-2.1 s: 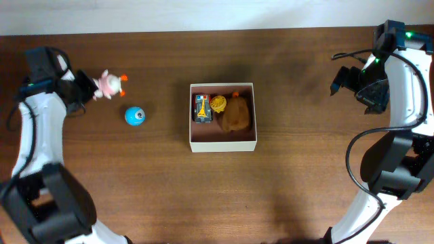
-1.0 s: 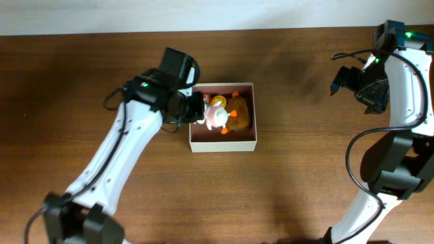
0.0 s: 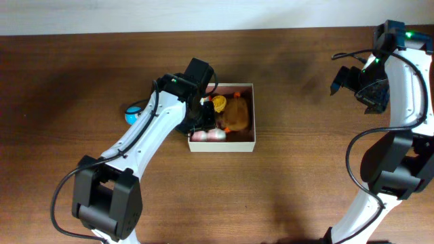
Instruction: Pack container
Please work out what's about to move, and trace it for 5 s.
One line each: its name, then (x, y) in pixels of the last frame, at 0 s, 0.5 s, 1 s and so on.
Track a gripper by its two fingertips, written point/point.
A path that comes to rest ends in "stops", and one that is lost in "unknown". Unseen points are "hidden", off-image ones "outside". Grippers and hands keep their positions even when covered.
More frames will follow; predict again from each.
blue toy ball: (135, 116) hidden (135, 116) (135, 116) (135, 116) (136, 116) (136, 117) (139, 115) (141, 114) (160, 109) (201, 116)
robot's left gripper: (198, 129)/(212, 126) (180, 107)/(198, 104) (107, 93)/(143, 87) (119, 106)/(150, 104) (127, 116)/(156, 115) (128, 118)/(155, 117) (128, 118)/(153, 117) (134, 115)/(147, 114) (138, 117)/(145, 117) (154, 92)/(161, 92) (209, 103)/(214, 104)

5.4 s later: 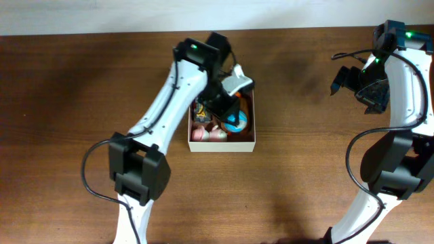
blue toy ball: (235, 121) (234, 133) (240, 137) stops
robot's left gripper: (232, 118)/(238, 123) (226, 114)/(240, 124) (229, 108)/(252, 125) (213, 88)/(243, 103) (142, 68)/(181, 81) (73, 53)/(126, 61) (97, 114)/(141, 121) (109, 142)/(150, 148) (118, 153)/(155, 159) stops

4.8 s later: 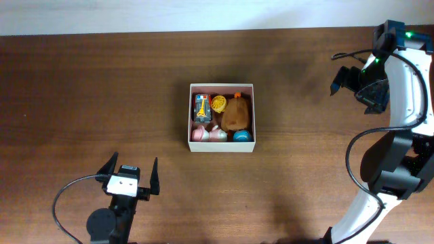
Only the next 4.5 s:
robot's right gripper: (333, 94)/(362, 110) (346, 77)/(380, 95) (348, 84)/(392, 93) (324, 123)/(359, 124) (316, 141)/(351, 140) (309, 143)/(342, 143) (303, 149)/(335, 149) stops

